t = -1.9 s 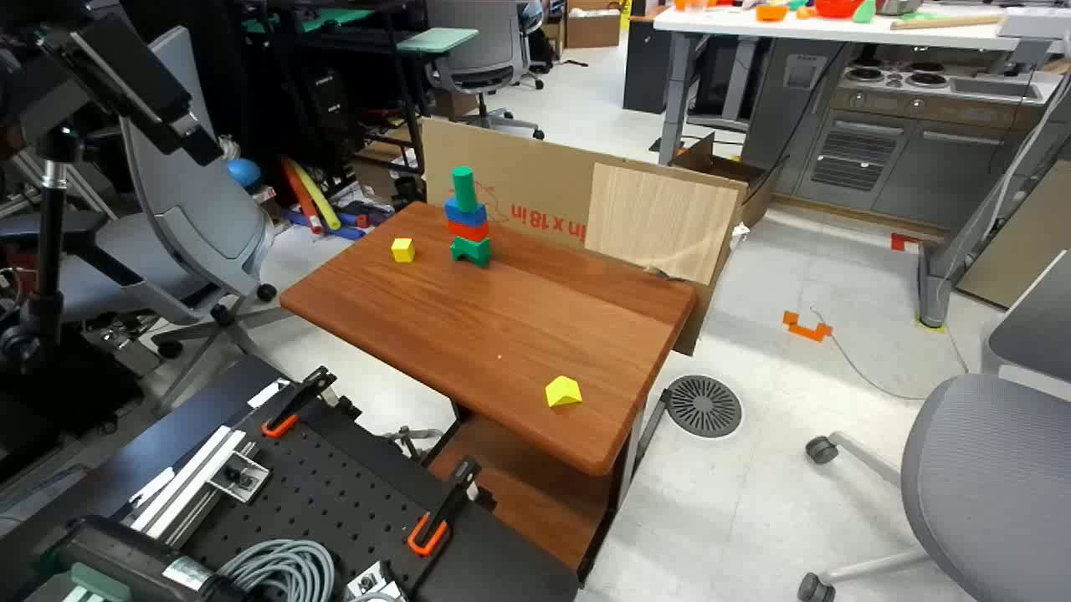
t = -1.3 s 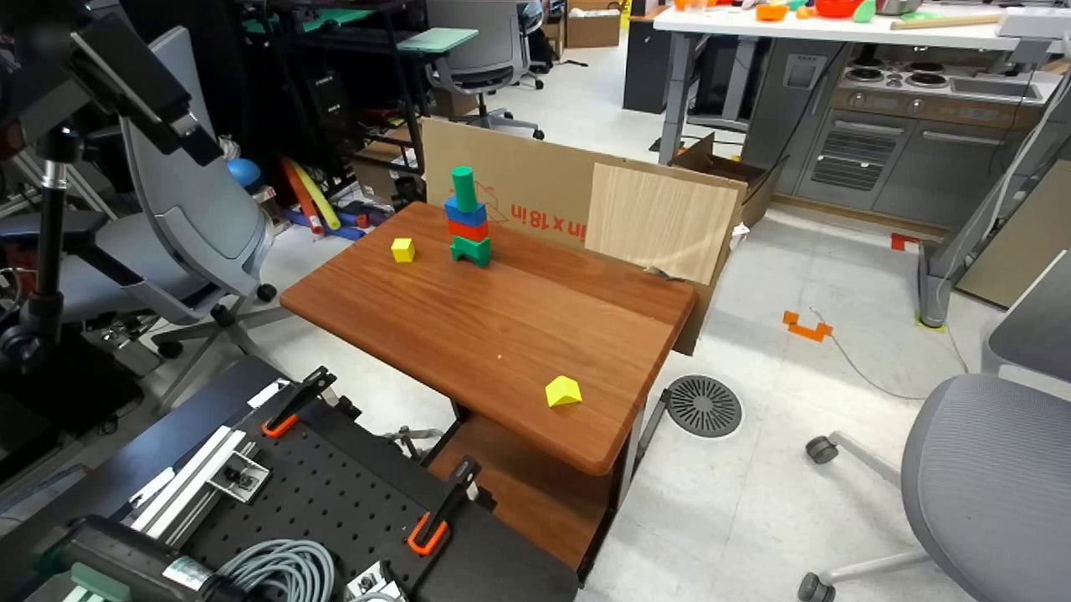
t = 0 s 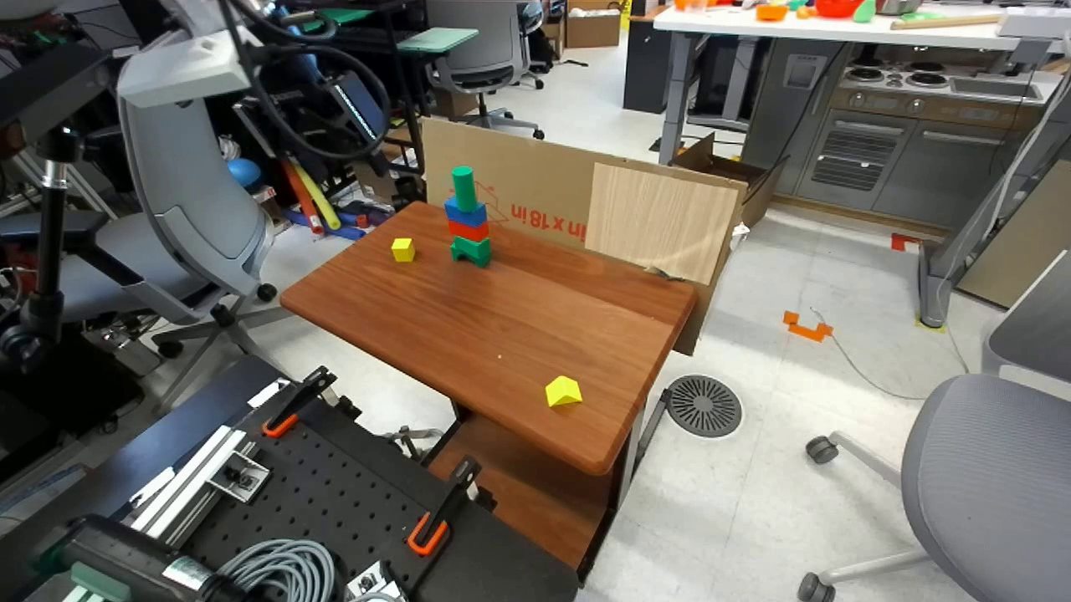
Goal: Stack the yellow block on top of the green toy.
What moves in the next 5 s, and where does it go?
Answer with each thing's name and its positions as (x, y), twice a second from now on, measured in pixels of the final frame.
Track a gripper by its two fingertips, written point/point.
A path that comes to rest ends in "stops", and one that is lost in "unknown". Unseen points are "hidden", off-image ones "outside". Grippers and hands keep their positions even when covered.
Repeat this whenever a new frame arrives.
yellow cube block: (403, 249) (403, 249) (403, 249) (403, 249) (403, 249) (403, 249) (403, 249) (403, 249) (405, 249) (403, 245) (391, 231)
gripper: (382, 171)/(325, 177) (403, 171)/(345, 184) (409, 177)/(354, 190) (411, 205)/(358, 215) (413, 216)/(362, 222) (418, 228)/(368, 233) (421, 239)/(373, 242) (423, 241)/(376, 244) (426, 248)/(390, 250) (420, 258)/(403, 259) (416, 254)/(400, 255)

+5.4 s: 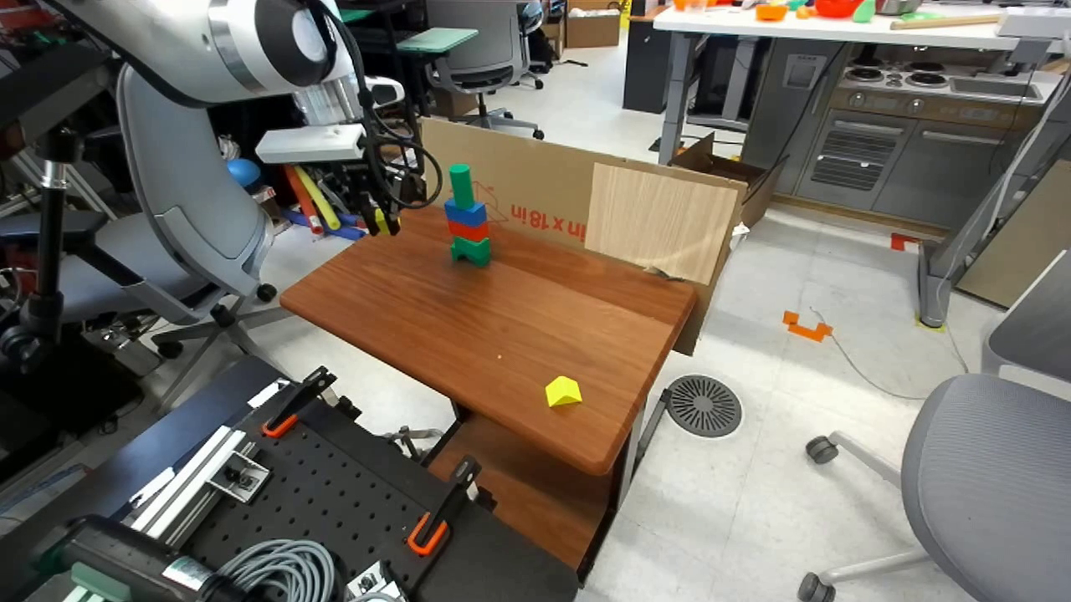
yellow cube block: (382, 221) (389, 157) (406, 108) (445, 105) (462, 114) (455, 118) (450, 124) (453, 136) (450, 150) (454, 152) (458, 154)
gripper: (396, 231)/(379, 232) (371, 162)/(353, 160) (403, 124)/(386, 119) (437, 124)/(422, 118) (458, 131)/(444, 125) (451, 133)/(436, 127) (445, 138)/(432, 133) (447, 149)/(435, 143) (442, 164)/(431, 158) (446, 162)/(435, 156) (451, 168)/(441, 162)

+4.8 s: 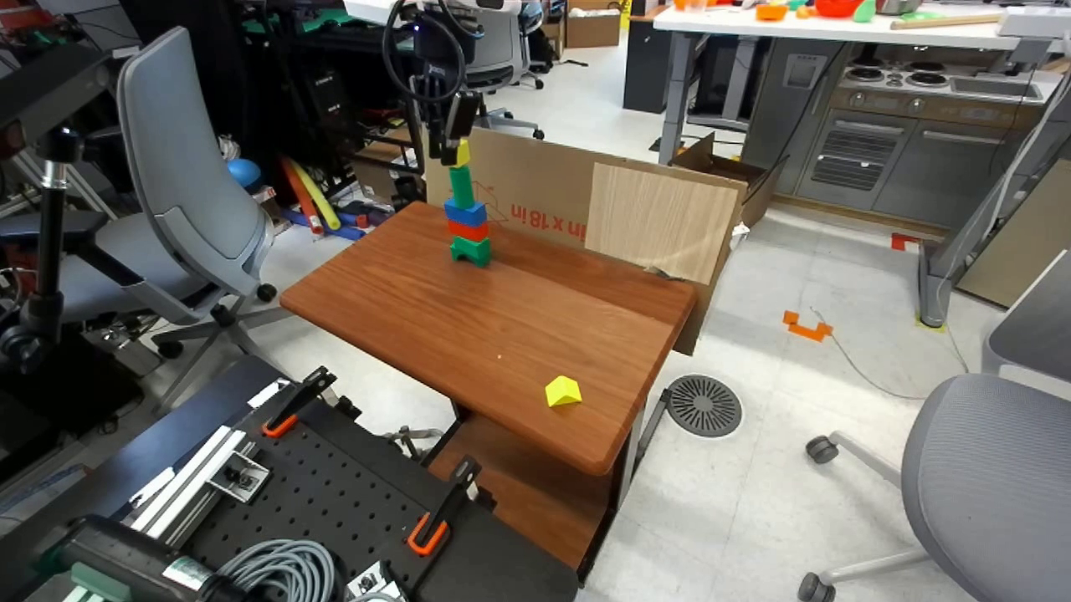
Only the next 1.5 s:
gripper: (450, 165)/(439, 159) (454, 168)/(439, 160) (450, 153)/(418, 140) (420, 139)/(383, 129)

